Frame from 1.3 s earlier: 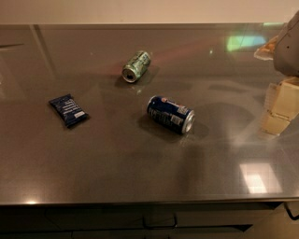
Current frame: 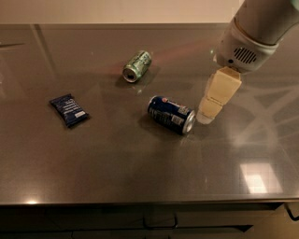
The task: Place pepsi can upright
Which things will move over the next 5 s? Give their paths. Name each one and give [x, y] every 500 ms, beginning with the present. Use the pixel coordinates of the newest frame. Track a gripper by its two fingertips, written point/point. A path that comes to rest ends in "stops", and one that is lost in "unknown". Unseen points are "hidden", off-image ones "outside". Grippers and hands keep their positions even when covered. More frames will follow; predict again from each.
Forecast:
blue pepsi can: [171, 115] [171, 115] [171, 115] [171, 115] [171, 115] [171, 115] [171, 115] [171, 111] [169, 102] [165, 93] [163, 89]
robot gripper: [203, 121]/[215, 59] [179, 120]/[195, 63] [164, 123]/[183, 69] [156, 128]/[177, 77] [153, 132]/[175, 84] [152, 133]/[176, 92] [160, 125]/[175, 105] [160, 120]/[174, 102] [158, 111]/[170, 94] [155, 102]/[164, 85] [152, 96]/[158, 80]

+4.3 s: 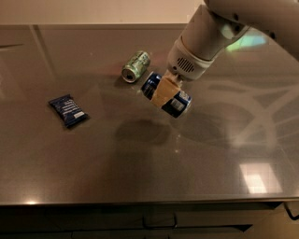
blue pepsi can: [166, 94] [164, 90] [163, 89] [163, 91] [165, 95] [167, 97] [168, 100] [170, 103] [172, 106] [173, 108] [173, 109]
robot gripper: [156, 104]/[166, 87] [153, 98]/[160, 82] [152, 96]/[158, 81] [153, 98]/[158, 82] [156, 102]/[160, 85] [157, 105]/[162, 88] [159, 108]/[164, 90] [161, 111]/[166, 92] [164, 113]/[169, 95] [166, 119]/[171, 94] [169, 130]/[174, 86]

